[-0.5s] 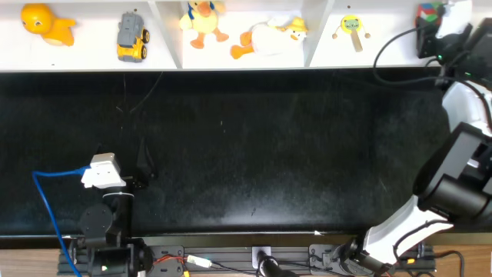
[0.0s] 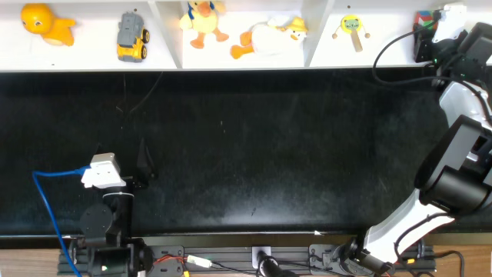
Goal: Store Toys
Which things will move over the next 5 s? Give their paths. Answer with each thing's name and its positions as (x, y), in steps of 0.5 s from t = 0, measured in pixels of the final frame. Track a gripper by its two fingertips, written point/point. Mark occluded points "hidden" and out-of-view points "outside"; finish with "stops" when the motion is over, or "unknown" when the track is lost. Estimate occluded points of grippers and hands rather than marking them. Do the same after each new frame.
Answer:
robot's right gripper: (417, 27)/(432, 24) (406, 36)/(437, 30) (407, 36)/(444, 35) (408, 64)/(445, 78) (318, 95)/(356, 83) (310, 96)/(347, 86) (316, 76)/(357, 64) (318, 124)/(357, 115) (326, 142)/(364, 136) stops

